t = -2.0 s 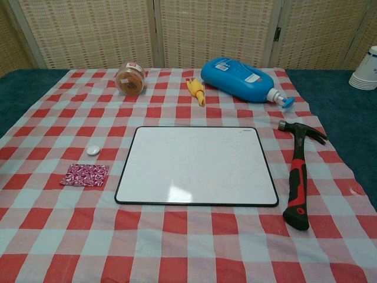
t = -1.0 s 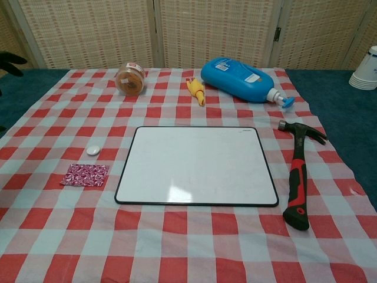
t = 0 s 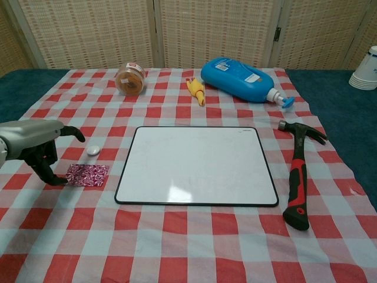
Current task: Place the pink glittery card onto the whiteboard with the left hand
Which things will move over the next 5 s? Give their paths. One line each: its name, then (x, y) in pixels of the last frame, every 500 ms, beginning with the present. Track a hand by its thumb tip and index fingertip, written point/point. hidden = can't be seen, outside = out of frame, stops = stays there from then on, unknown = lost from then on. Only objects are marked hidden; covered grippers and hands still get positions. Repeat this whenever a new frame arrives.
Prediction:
pink glittery card: (85, 175) (85, 175) (85, 175) (85, 175) (85, 175) (85, 175) (85, 175) (87, 173) (113, 158) (162, 144) (190, 152)
left robot hand: (67, 181)/(84, 141) (68, 183)/(81, 153) (81, 183)/(92, 156) (80, 188)/(91, 162) (82, 187)/(93, 162) (82, 187)/(93, 163) (82, 187)/(92, 163) (82, 184)/(92, 161) (107, 169)/(116, 147) (157, 155)/(165, 132) (186, 160)/(194, 137)

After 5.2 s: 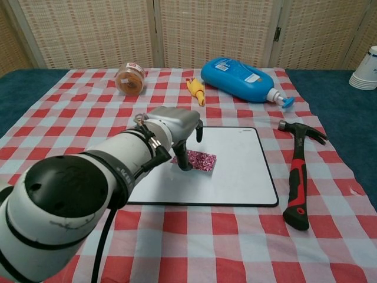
round white magnet: (93, 150) (93, 150) (93, 150) (93, 150) (93, 150) (93, 150) (93, 150) (97, 146) (136, 141) (178, 153) (193, 157)
left robot hand: (191, 166)/(199, 141) (145, 142)/(153, 120) (111, 139)/(118, 120) (104, 148)/(110, 132) (101, 153)/(105, 139) (96, 156)/(100, 143) (95, 156)/(97, 144) (98, 152)/(101, 141) (136, 149)/(140, 136) (178, 161)/(181, 148) (193, 164)/(196, 151)

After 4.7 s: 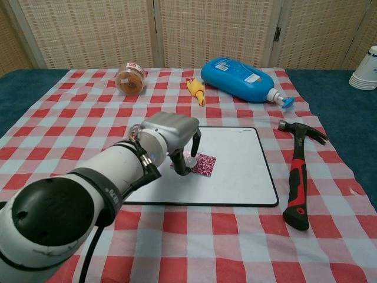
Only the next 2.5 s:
round white magnet: (190, 162) (196, 153) (198, 156) (198, 159) stops
left robot hand: (189, 170)/(193, 156) (195, 161)/(199, 147) (196, 164)/(200, 150) (192, 159)/(197, 143) (162, 131)/(166, 112) (120, 95)/(123, 73)

